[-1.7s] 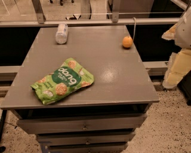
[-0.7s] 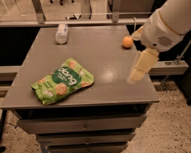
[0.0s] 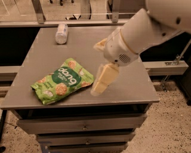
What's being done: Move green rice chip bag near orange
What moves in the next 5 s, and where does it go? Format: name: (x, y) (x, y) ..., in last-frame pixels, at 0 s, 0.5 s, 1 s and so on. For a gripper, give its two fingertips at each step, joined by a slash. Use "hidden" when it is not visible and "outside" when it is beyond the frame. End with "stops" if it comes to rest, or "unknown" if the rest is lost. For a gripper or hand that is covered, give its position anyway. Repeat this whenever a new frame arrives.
green rice chip bag: (63, 81) (63, 81) (63, 81) (62, 81) (62, 81) (61, 78) (67, 64) (73, 51) (74, 46) (76, 36) (75, 29)
robot gripper: (94, 47)/(95, 94) (75, 56)/(75, 104) (65, 62)/(65, 106) (60, 66)/(59, 104) (54, 71)/(54, 101) (55, 73)/(53, 92) (61, 58)/(59, 74) (67, 43)/(65, 59) (69, 38)/(67, 55) (71, 28)/(70, 45) (70, 23)/(71, 38)

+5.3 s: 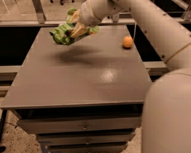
green rice chip bag: (74, 29) (80, 24) (89, 16) (88, 17) (87, 19) (94, 21) (101, 25) (104, 27) (107, 30) (107, 31) (107, 32)
robot gripper: (69, 22)/(71, 36) (76, 17)/(78, 31) (85, 8)/(87, 23) (84, 11)/(87, 25) (84, 13)/(87, 27) (91, 17)/(95, 30) (97, 21)/(102, 33) (101, 23)/(104, 35) (104, 25)/(107, 37) (104, 27)/(107, 38) (104, 27)/(107, 39)

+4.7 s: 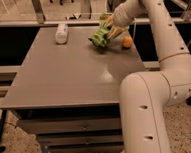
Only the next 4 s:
green rice chip bag: (107, 31) (107, 32) (106, 35) (106, 38) stops
robot gripper: (104, 27)/(107, 38) (104, 27)/(107, 39) (101, 25)/(108, 41) (99, 19)/(111, 46) (99, 13)/(112, 48) (99, 7)/(111, 44) (107, 3)/(117, 34) (122, 0)/(128, 23) (143, 0)/(146, 14)

